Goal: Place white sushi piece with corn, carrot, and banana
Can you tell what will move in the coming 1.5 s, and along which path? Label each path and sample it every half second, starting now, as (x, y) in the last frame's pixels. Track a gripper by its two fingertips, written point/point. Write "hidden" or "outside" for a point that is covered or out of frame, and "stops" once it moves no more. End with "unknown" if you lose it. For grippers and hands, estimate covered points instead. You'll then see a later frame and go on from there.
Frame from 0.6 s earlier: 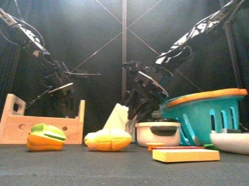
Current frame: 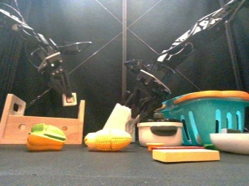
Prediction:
white sushi piece: (70, 99) (65, 93) (66, 107) (69, 130)
robot's left gripper: (68, 92)/(70, 90) (62, 82)/(60, 75) (65, 101)/(61, 96) (69, 120)/(65, 117)
robot's right gripper: (133, 110)/(143, 113) (131, 105)/(140, 109) (128, 98)/(138, 103) (128, 97)/(137, 103)

